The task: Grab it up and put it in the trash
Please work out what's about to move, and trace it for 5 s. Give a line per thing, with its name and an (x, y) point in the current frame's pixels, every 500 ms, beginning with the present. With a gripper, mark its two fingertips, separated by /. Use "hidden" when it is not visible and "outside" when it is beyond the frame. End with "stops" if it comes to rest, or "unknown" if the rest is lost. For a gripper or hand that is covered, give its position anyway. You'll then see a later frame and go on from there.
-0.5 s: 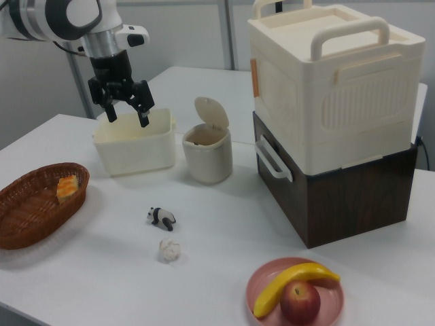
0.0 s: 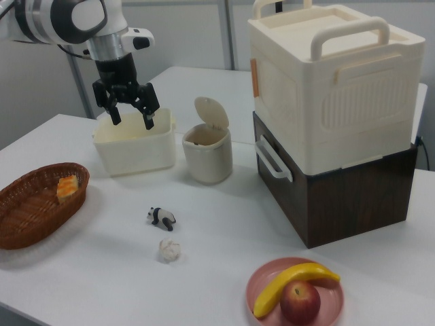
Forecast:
crumpled white paper ball: (169, 249) (169, 249) (169, 249) (169, 249) (169, 249) (169, 249) (169, 249) (172, 243) (177, 225) (188, 176) (199, 128)
gripper: (150, 128)/(120, 124) (150, 138)/(121, 133) (157, 185)/(129, 177) (171, 209)/(140, 202) (182, 224)/(154, 215) (179, 244)/(150, 234) (186, 252)/(157, 244) (177, 254)/(168, 252) (186, 226)/(180, 225) (197, 145)/(192, 143) (206, 126)/(201, 125)

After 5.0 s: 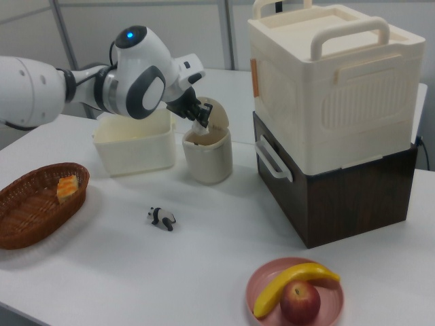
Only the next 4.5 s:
gripper: (207, 126)/(202, 125) (214, 125)/(209, 124) (208, 129)/(203, 128) (215, 129)/(195, 127) (217, 124)/(191, 122) (184, 123)/(155, 121) (144, 131)/(116, 127) (149, 134)/(120, 128) (146, 134)/(117, 129) (142, 134)/(113, 129)

